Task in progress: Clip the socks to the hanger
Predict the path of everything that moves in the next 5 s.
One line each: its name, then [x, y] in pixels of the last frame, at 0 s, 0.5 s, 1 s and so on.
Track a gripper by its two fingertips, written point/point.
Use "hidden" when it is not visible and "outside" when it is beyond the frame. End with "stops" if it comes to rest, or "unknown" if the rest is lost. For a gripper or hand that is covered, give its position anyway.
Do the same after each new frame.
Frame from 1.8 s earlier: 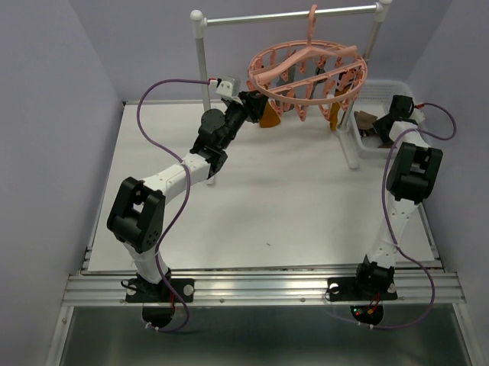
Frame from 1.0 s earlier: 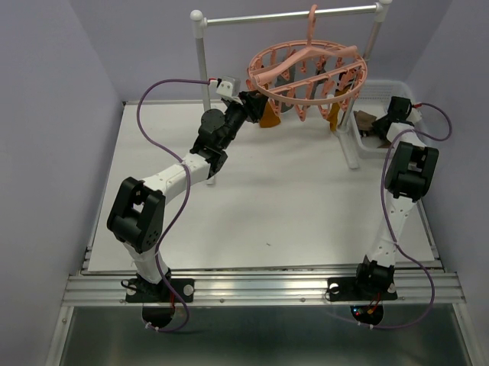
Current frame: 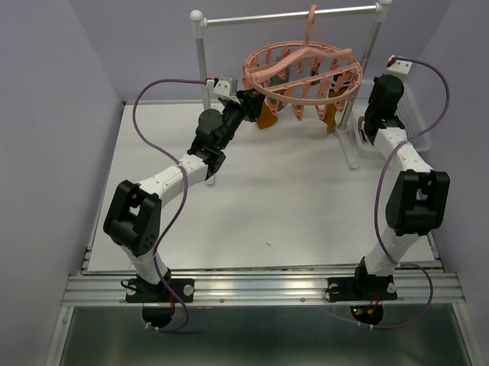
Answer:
brown sock with striped cuff: [370, 127] [360, 132] [350, 137] [327, 156] [295, 161] [277, 152] [275, 151] [271, 150] stops
robot's right gripper: [388, 90]/[388, 90] [369, 82]/[369, 82] [355, 106]/[355, 106] [309, 141]/[309, 141] [289, 143]/[289, 143] [269, 138]/[269, 138] [269, 129]/[269, 129] [272, 123]/[272, 123] [270, 121]/[270, 121] [268, 121]/[268, 121] [267, 124]/[267, 124]

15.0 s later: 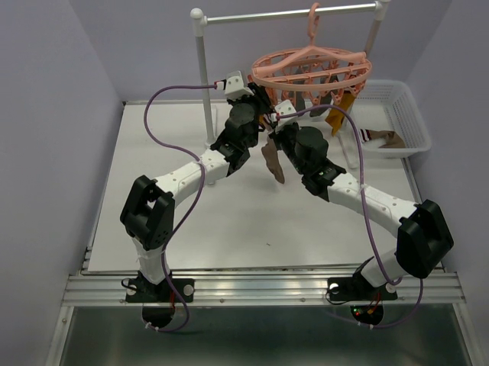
brown sock with striped cuff: [273, 147] [269, 148] [270, 148] [273, 147] [272, 147] [270, 146] [270, 145] [265, 146] [271, 146] [277, 146] [284, 147]
robot's left gripper: [253, 87]/[262, 84] [253, 87]/[262, 84] [253, 87]/[262, 84] [252, 88]/[261, 85] [252, 87]/[261, 84] [252, 87]/[261, 84] [252, 87]/[261, 84] [253, 88]/[262, 85] [254, 89]/[262, 86] [248, 94]/[264, 89] [240, 107]/[265, 107]
robot's right gripper: [271, 120]/[271, 120] [269, 120]/[269, 120] [271, 118]/[271, 118] [274, 118]/[274, 118] [271, 118]/[271, 118] [270, 118]/[270, 118] [266, 118]/[266, 118] [263, 119]/[263, 119] [262, 118]/[262, 118] [276, 117]/[276, 117] [285, 121]/[285, 121]

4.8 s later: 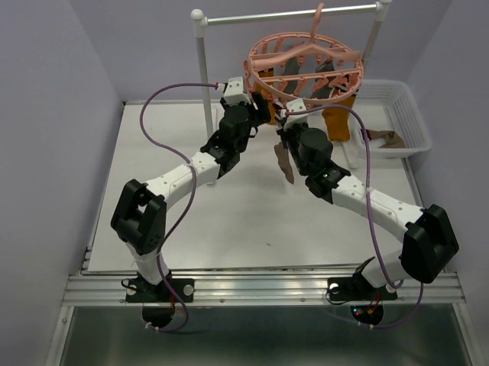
robot's left gripper: [247, 104]/[267, 101] [224, 102]/[252, 103] [224, 97]/[248, 104] [234, 92]/[256, 101] [247, 89]/[268, 96] [248, 86]/[269, 91] [241, 83]/[261, 88] [242, 83]/[261, 89] [246, 82]/[265, 86] [251, 81]/[268, 84] [251, 80]/[266, 81]

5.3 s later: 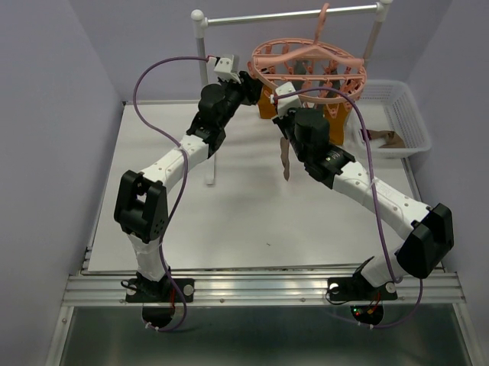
brown sock with striped cuff: [285, 141] [284, 141] [282, 142] [280, 143] [276, 141] [277, 142] [276, 140] [274, 140] [269, 140] [267, 139] [263, 140]
robot's right gripper: [287, 110]/[287, 110] [288, 111]/[288, 111] [288, 112]/[288, 112] [282, 112]/[282, 112] [277, 110]/[277, 110] [279, 113]/[279, 113] [279, 111]/[279, 111] [276, 109]/[276, 109] [272, 109]/[272, 109] [268, 109]/[268, 109] [263, 111]/[263, 111]

